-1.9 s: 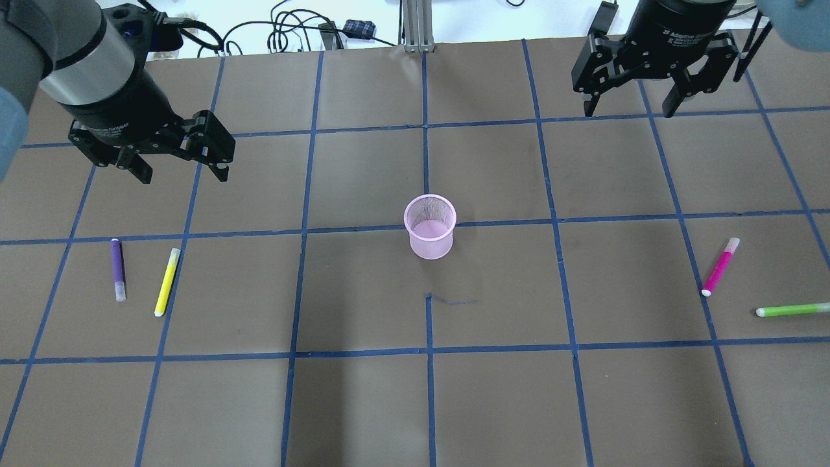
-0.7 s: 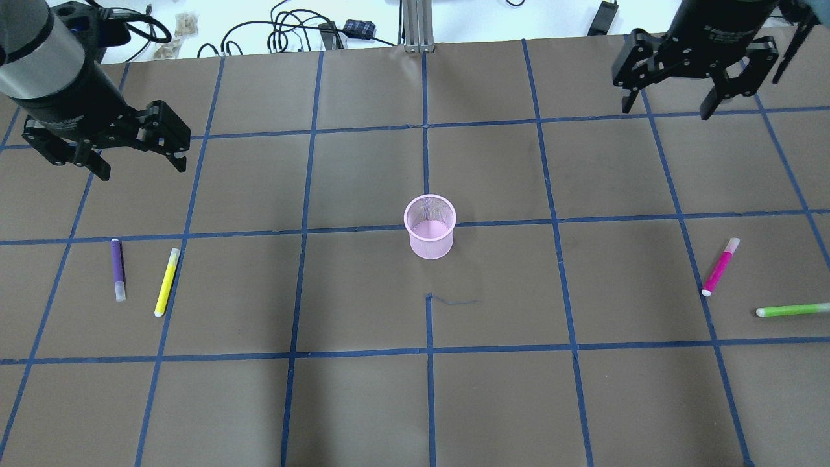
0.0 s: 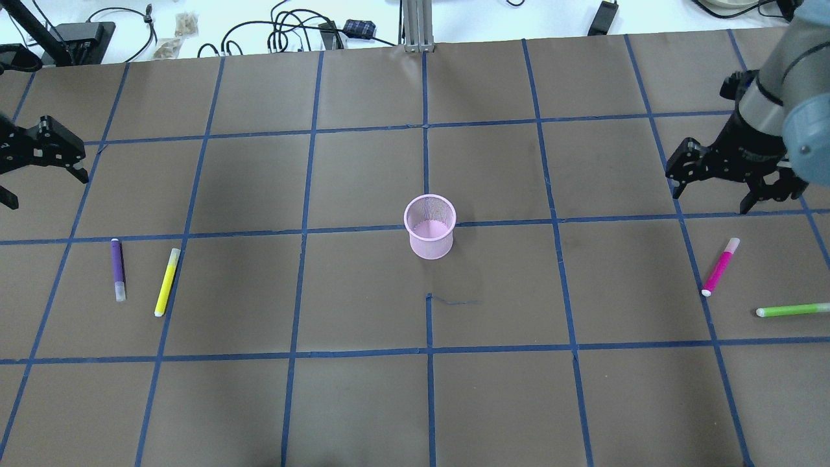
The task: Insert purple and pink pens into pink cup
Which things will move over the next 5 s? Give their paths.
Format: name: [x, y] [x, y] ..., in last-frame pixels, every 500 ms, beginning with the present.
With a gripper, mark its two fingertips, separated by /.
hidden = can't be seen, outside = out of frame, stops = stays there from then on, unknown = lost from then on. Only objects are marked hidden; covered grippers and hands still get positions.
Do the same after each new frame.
purple pen: [118, 270] [118, 270] [118, 270] [118, 270] [118, 270] [118, 270] [117, 268] [109, 258] [86, 233] [86, 207] [94, 198]
pink pen: [720, 266] [720, 266] [720, 266] [720, 266] [720, 266] [720, 267] [724, 265] [734, 249] [700, 213] [576, 165] [497, 156]
robot's left gripper: [22, 204]/[85, 180] [34, 229]/[88, 205] [62, 234]/[109, 211] [81, 242]/[124, 221] [91, 251]/[130, 233] [99, 256]/[132, 240] [114, 252]/[123, 248] [106, 244]/[114, 241] [74, 211]/[83, 208] [75, 180]/[85, 177] [91, 169]/[101, 167]
robot's right gripper: [679, 193]/[741, 208] [707, 248]/[767, 263] [697, 276]/[752, 295] [687, 272]/[735, 291] [697, 278]/[725, 290] [697, 281]/[721, 291] [698, 283]/[718, 291] [714, 269]/[724, 273] [678, 223]/[688, 227] [569, 181]/[578, 187] [427, 150]/[433, 158]

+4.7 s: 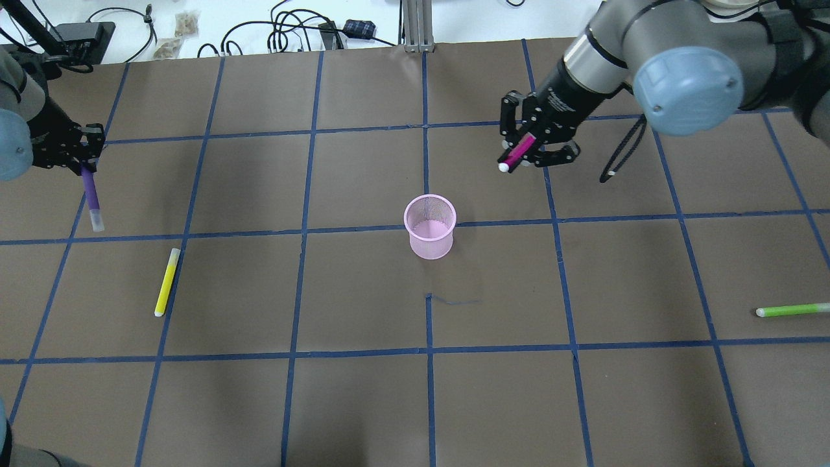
purple pen: [91, 198] [96, 198] [100, 197] [105, 196] [108, 192] [109, 190] [133, 176] [165, 157] [223, 140] [322, 138] [377, 152]
pink pen: [521, 148] [482, 162] [443, 175] [403, 189] [405, 195] [435, 213] [442, 219] stops
robot's left gripper: [82, 172]/[92, 170] [93, 169]/[103, 167] [95, 171]/[105, 169] [96, 168]/[107, 166] [101, 165]/[111, 162] [100, 162]/[110, 160] [103, 160]/[113, 157] [135, 132]/[144, 130] [226, 102]/[235, 100] [312, 102]/[321, 99] [358, 119]/[367, 115]
robot's right gripper: [508, 162]/[515, 169] [393, 155]/[398, 164] [365, 195]/[369, 204] [378, 198]/[382, 207] [382, 204]/[386, 213] [392, 197]/[400, 219] [439, 168]/[459, 206] [500, 133]/[538, 163] [554, 97]/[613, 111] [583, 109]/[657, 116] [586, 115]/[661, 118]

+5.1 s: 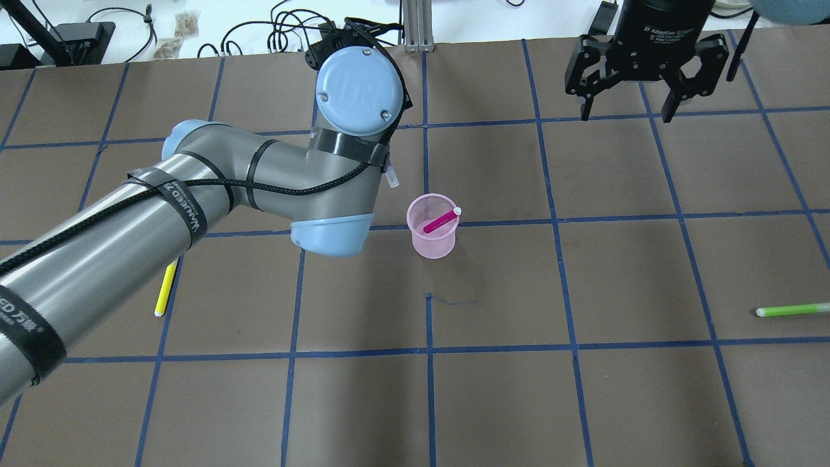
purple pen: [384, 156] hidden hidden hidden hidden hidden hidden hidden hidden [425, 214] [425, 214]
robot's left gripper: [365, 123]/[374, 119] [395, 145]/[404, 141] [409, 163]/[418, 159] [414, 172]/[423, 168] [405, 177]/[433, 167] [396, 176]/[443, 159] [384, 168]/[434, 154] [339, 158]/[392, 147] [292, 150]/[348, 139] [216, 172]/[276, 162] [178, 197]/[243, 192]

